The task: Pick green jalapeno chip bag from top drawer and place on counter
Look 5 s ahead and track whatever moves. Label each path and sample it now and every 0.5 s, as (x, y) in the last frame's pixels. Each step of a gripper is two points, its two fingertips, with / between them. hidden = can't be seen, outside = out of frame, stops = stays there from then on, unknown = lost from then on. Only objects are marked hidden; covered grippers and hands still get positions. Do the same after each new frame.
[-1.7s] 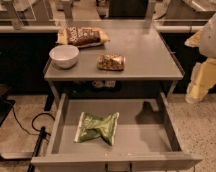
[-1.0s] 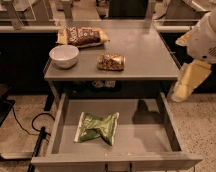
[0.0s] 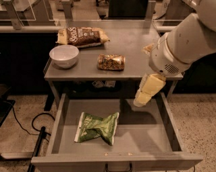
robot gripper: (138, 103)/(143, 50) (125, 115)/(129, 63) (112, 127)/(115, 76) (105, 133)/(107, 83) (101, 136)/(104, 88) (97, 143)/(101, 96) (96, 148)/(101, 103) (96, 149)/(101, 106) (97, 145)/(102, 106) (97, 147)/(102, 109) (97, 143)/(101, 112)

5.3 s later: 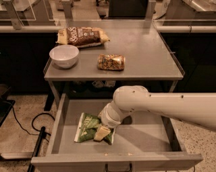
green jalapeno chip bag: (97, 128) (97, 127) (97, 126) (101, 124) (110, 119) (131, 106) (153, 93) (169, 87) (171, 81) (164, 73) (157, 59)
robot gripper: (97, 139)/(99, 116) (97, 133)/(97, 121) (97, 130)/(96, 122) (101, 127)/(101, 120) (110, 121)/(111, 115) (129, 108)/(130, 102) (148, 94)/(149, 88) (161, 86)/(162, 80) (162, 78)/(163, 73) (156, 70)/(158, 64) (151, 58)/(152, 53)

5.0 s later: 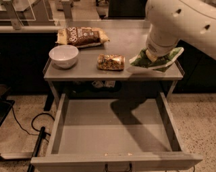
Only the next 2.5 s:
green jalapeno chip bag: (157, 59) (162, 55) (164, 54) (164, 54) (164, 54) (165, 60)
robot gripper: (151, 58)/(152, 53) (156, 55)/(158, 50) (159, 54)/(160, 49) (159, 54)/(161, 49) (159, 54)/(161, 49) (149, 62)/(170, 45)

